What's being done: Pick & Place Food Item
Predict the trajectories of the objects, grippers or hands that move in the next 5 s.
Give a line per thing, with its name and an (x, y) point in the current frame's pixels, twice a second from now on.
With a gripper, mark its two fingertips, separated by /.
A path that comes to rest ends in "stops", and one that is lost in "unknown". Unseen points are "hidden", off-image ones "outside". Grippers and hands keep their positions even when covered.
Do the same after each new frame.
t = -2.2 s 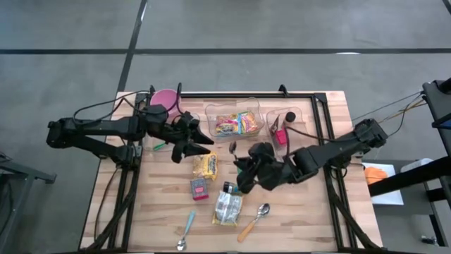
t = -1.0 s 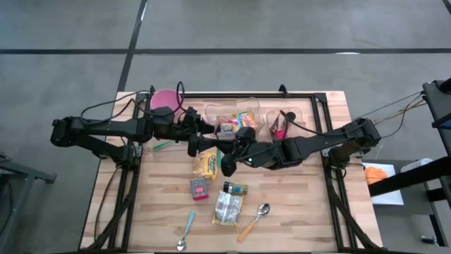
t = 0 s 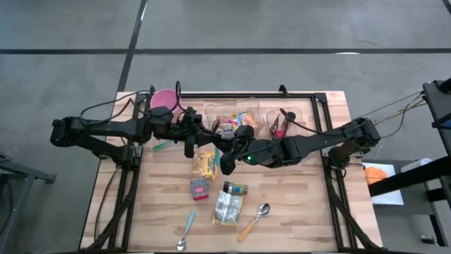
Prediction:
green-handled silver spoon: (216, 143) (216, 141) (206, 130) (184, 128) (169, 129) (169, 134) (170, 140) (170, 144) (170, 145) stops
robot's left gripper: (221, 137)/(221, 137) (221, 137)/(221, 137) (214, 128)/(214, 129) (186, 119)/(187, 119) (177, 127)/(177, 127) (175, 131)/(175, 131) (178, 141)/(178, 141) (177, 145)/(177, 145) stops
robot's right gripper: (214, 144)/(215, 143) (212, 147)/(216, 143) (215, 147)/(221, 140) (226, 147)/(232, 140) (238, 148)/(245, 143) (242, 150)/(249, 144) stops

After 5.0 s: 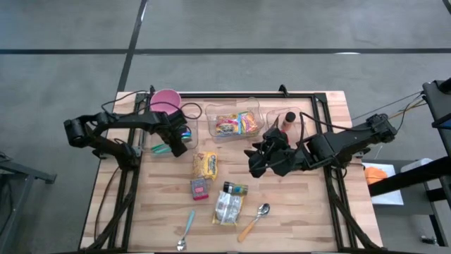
yellow snack bag: (205, 165) (205, 165) (205, 165) (205, 165) (205, 165) (205, 165) (205, 165) (205, 165) (205, 166) (209, 156) (215, 143)
robot's left gripper: (178, 145)/(179, 146) (176, 142)/(182, 151) (180, 134)/(186, 142) (187, 146)/(189, 155) (192, 162)/(190, 173) (195, 167)/(190, 176) (199, 165)/(190, 176) (201, 167)/(194, 176) (198, 172)/(197, 172) (198, 170)/(198, 170) (204, 160)/(204, 161)
robot's right gripper: (245, 152)/(252, 146) (245, 152)/(252, 146) (250, 149)/(258, 145) (251, 152)/(259, 149) (250, 153)/(258, 150) (250, 157)/(258, 153) stops

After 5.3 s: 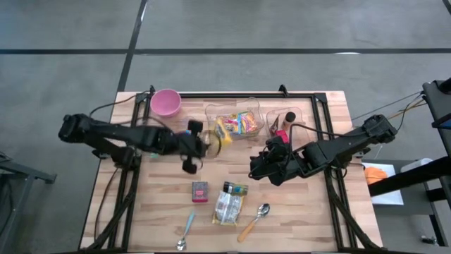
yellow snack bag: (218, 136) (230, 117) (236, 114) (232, 115) (228, 118) (224, 122) stops
robot's left gripper: (210, 146)/(210, 146) (223, 117)/(223, 117) (232, 122)/(232, 122) (226, 117)/(227, 117) (221, 122)/(221, 122) (220, 129)/(220, 129) (220, 129)/(220, 129) (220, 129)/(221, 131) (220, 124)/(223, 132) (217, 129)/(220, 138) (206, 163)/(202, 172)
robot's right gripper: (251, 158)/(259, 154) (268, 147)/(275, 141) (278, 140)/(284, 134) (279, 140)/(285, 134) (281, 138)/(287, 131) (280, 139)/(286, 133) (280, 140)/(286, 133) (280, 140)/(286, 133) (280, 139)/(286, 133) (280, 140)/(286, 134) (276, 144)/(282, 138)

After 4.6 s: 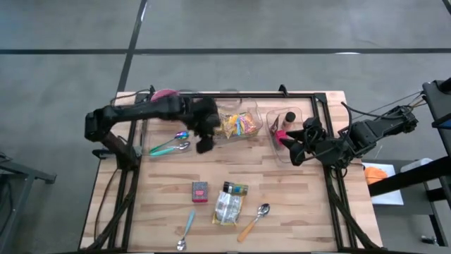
spice tin with red lid: (199, 192) (199, 192) (199, 192) (199, 192) (199, 192) (199, 192) (199, 192) (199, 192) (200, 192) (204, 190) (208, 165)
robot's left gripper: (214, 136)/(215, 145) (202, 172)/(197, 180) (203, 176)/(191, 189) (206, 182)/(189, 190) (209, 186)/(191, 191) (211, 190)/(193, 194) (208, 191)/(192, 194) (210, 189)/(193, 192) (208, 188)/(196, 192) (208, 183)/(198, 193) (208, 159)/(208, 174)
robot's right gripper: (280, 140)/(285, 134) (274, 148)/(280, 142) (272, 153)/(277, 146) (271, 151)/(277, 144) (271, 151)/(277, 145) (271, 151)/(277, 144) (271, 151)/(277, 145) (271, 151)/(277, 144) (271, 151)/(277, 144) (270, 149)/(276, 143) (268, 142)/(274, 136)

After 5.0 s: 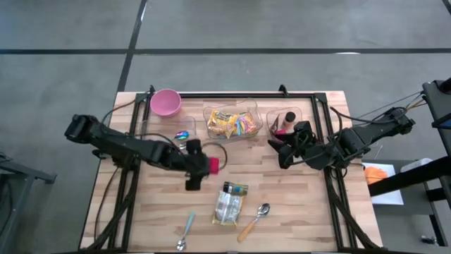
spice tin with red lid: (208, 165) (214, 124) (221, 142) (218, 154) (210, 161) (202, 169) (197, 173) (193, 177) (197, 174) (199, 172) (201, 170)
robot's left gripper: (208, 159)/(208, 174) (212, 121)/(221, 131) (218, 125)/(226, 137) (213, 161)/(199, 177) (211, 158)/(196, 173) (211, 169)/(195, 181) (209, 172)/(192, 184) (204, 178)/(186, 188) (207, 174)/(190, 185) (208, 174)/(192, 185) (211, 168)/(196, 179)
robot's right gripper: (268, 142)/(274, 136) (264, 128)/(271, 125) (237, 125)/(244, 120) (238, 141)/(238, 129) (227, 151)/(227, 137) (222, 166)/(218, 145) (212, 174)/(206, 150) (210, 178)/(202, 155) (207, 173)/(201, 149) (208, 175)/(202, 152) (208, 181)/(201, 158)

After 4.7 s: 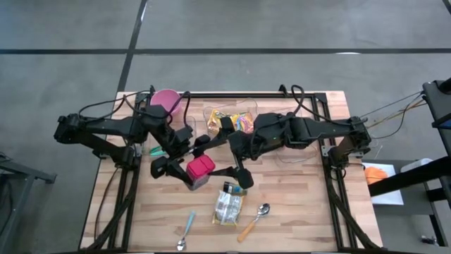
spice tin with red lid: (200, 172) (202, 169) (202, 172) (203, 174) (209, 166) (222, 142) (252, 132) (277, 128) (290, 130) (293, 132) (290, 137)
robot's left gripper: (209, 173)/(193, 184) (212, 167)/(196, 178) (211, 168)/(195, 179) (213, 166)/(195, 179) (213, 163)/(196, 175) (207, 154)/(193, 165) (195, 135)/(185, 149) (193, 135)/(183, 150) (194, 129)/(188, 143) stops
robot's right gripper: (208, 174)/(202, 151) (209, 183)/(201, 160) (208, 180)/(202, 165) (208, 180)/(203, 165) (213, 169)/(210, 155) (223, 145)/(226, 133) (254, 126)/(262, 118) (281, 127)/(289, 123) (292, 128)/(301, 126) (297, 129)/(306, 128) (295, 132)/(304, 131)

